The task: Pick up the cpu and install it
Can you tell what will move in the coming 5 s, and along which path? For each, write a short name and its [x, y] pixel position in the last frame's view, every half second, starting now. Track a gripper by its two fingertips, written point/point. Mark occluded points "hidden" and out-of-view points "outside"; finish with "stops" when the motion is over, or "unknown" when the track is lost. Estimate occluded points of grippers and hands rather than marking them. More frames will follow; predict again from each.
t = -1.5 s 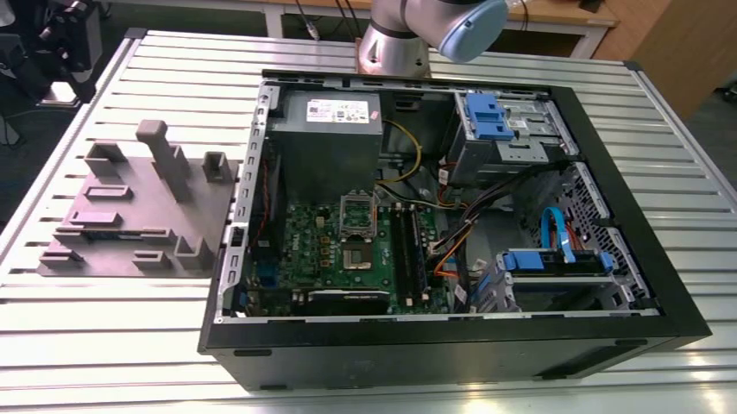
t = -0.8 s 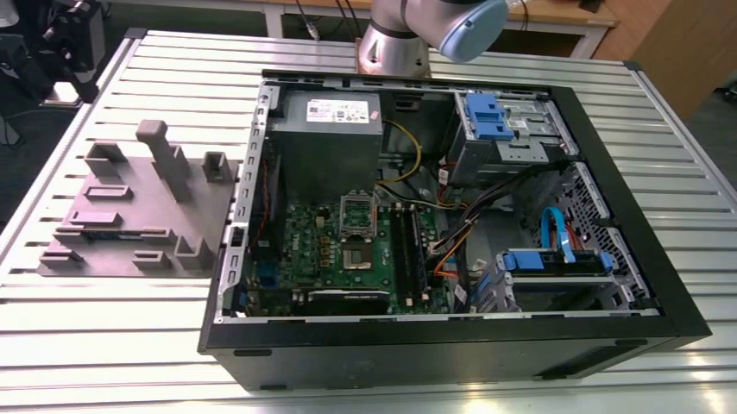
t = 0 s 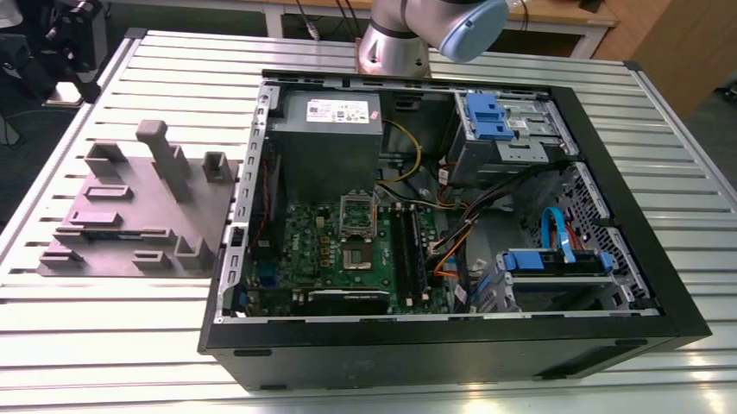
square silver CPU: [66, 93] [67, 93] [68, 94] [70, 94] [71, 94] [73, 94] [76, 94] [78, 94] [82, 94] [87, 94] [91, 94]
gripper: [93, 107]/[54, 105] [94, 107]/[56, 105] [96, 107]/[57, 105] [97, 107]/[59, 105] [100, 107]/[61, 105] [102, 107]/[64, 105] [104, 107]/[65, 105] [106, 107]/[68, 105] [110, 107]/[72, 106] [114, 107]/[76, 106] [118, 107]/[80, 106]

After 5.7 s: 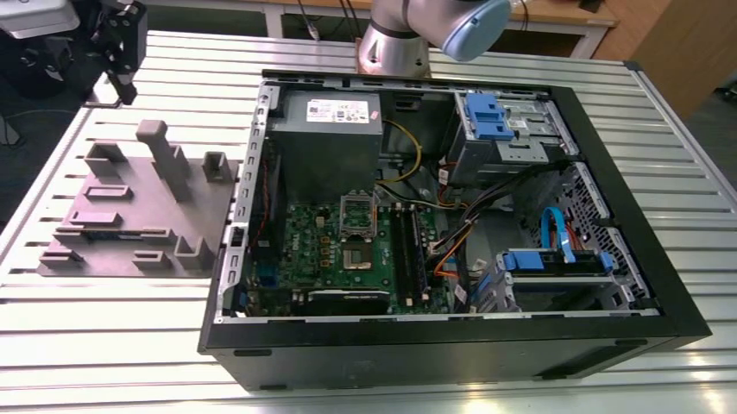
square silver CPU: [103, 95] [103, 96] [103, 96] [104, 97] [114, 98] [126, 99] [136, 99] [145, 99] [154, 100] [162, 100] [170, 100]
gripper: [129, 108]/[92, 106] [131, 108]/[93, 106] [131, 108]/[93, 107] [129, 111]/[91, 109] [137, 111]/[99, 110] [150, 111]/[112, 110] [160, 111]/[122, 110] [168, 111]/[131, 110] [177, 112]/[140, 110] [186, 112]/[149, 110] [193, 112]/[156, 110]

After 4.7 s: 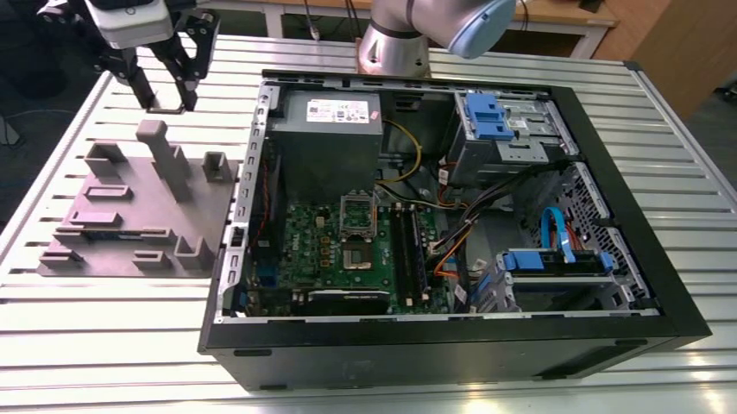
square silver CPU: [166, 100] [173, 100] [179, 101] [183, 101] [186, 101] [196, 102] [205, 103] [214, 103] [224, 105] [234, 110] [242, 115]
gripper: [189, 112]/[152, 110] [196, 112]/[159, 110] [203, 112]/[166, 111] [207, 112]/[170, 111] [207, 112]/[171, 111] [208, 112]/[171, 111] [213, 112]/[176, 111] [233, 113]/[196, 111] [251, 113]/[215, 111] [262, 116]/[226, 114] [261, 127]/[223, 126]

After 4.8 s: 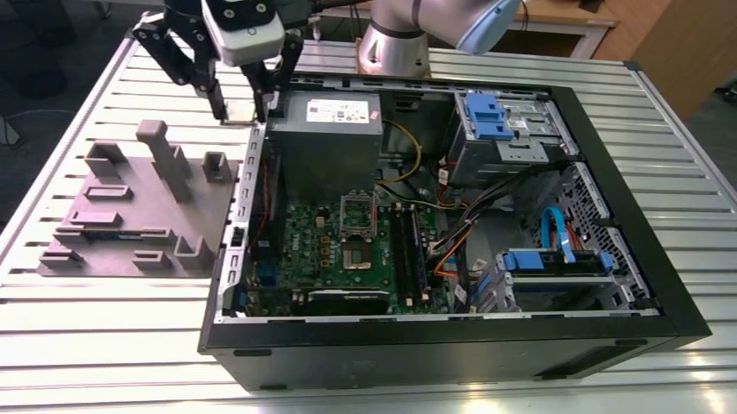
square silver CPU: [240, 113] [247, 118] [254, 124] [270, 126] [290, 127] [312, 129] [317, 135] [326, 139] [342, 142] [357, 144] [372, 147]
gripper: [261, 122]/[225, 121] [261, 132]/[223, 131] [271, 134]/[234, 133] [291, 135]/[254, 134] [312, 136]/[275, 134] [331, 137]/[294, 134] [340, 140]/[303, 138] [342, 148]/[304, 146] [357, 150]/[321, 148] [376, 152]/[340, 150] [392, 153]/[356, 151]

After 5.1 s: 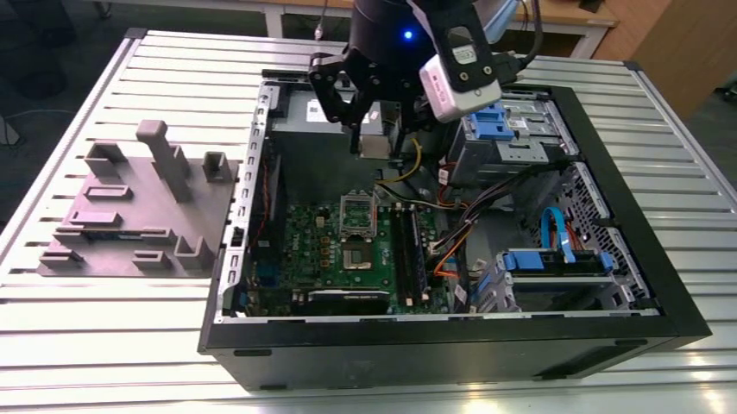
square silver CPU: [375, 147] [376, 147] [377, 147] [376, 151] [376, 155] [375, 159] [375, 164] [374, 169] [373, 172] [373, 175] [372, 178]
gripper: [394, 153]/[358, 151] [396, 153]/[360, 151] [397, 153]/[361, 151] [397, 154]/[361, 152] [396, 159]/[361, 156] [395, 165]/[360, 163] [394, 170]/[360, 168] [393, 176]/[360, 174] [392, 181]/[359, 179] stops

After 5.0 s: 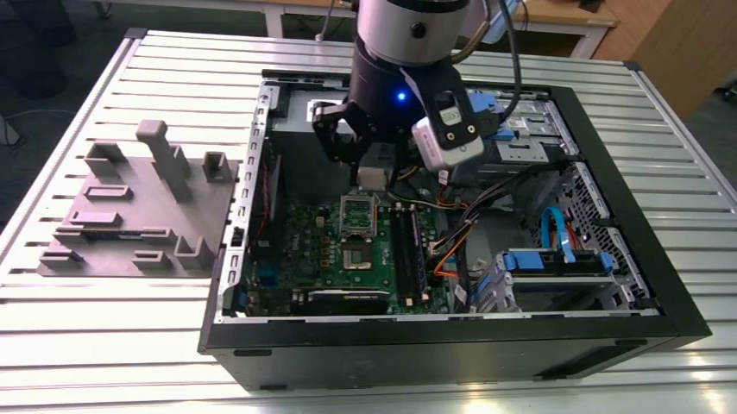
square silver CPU: [372, 178] [371, 183] [371, 188] [371, 191] [371, 191] [371, 193] [371, 197] [371, 201] [371, 205] [372, 209] [371, 213]
gripper: [391, 185]/[359, 183] [391, 189]/[358, 188] [390, 195]/[358, 194] [390, 197]/[358, 196] [390, 197]/[358, 196] [390, 197]/[358, 197] [389, 202]/[358, 201] [390, 207]/[358, 207] [392, 210]/[360, 210] [391, 214]/[360, 214] [390, 219]/[360, 220]

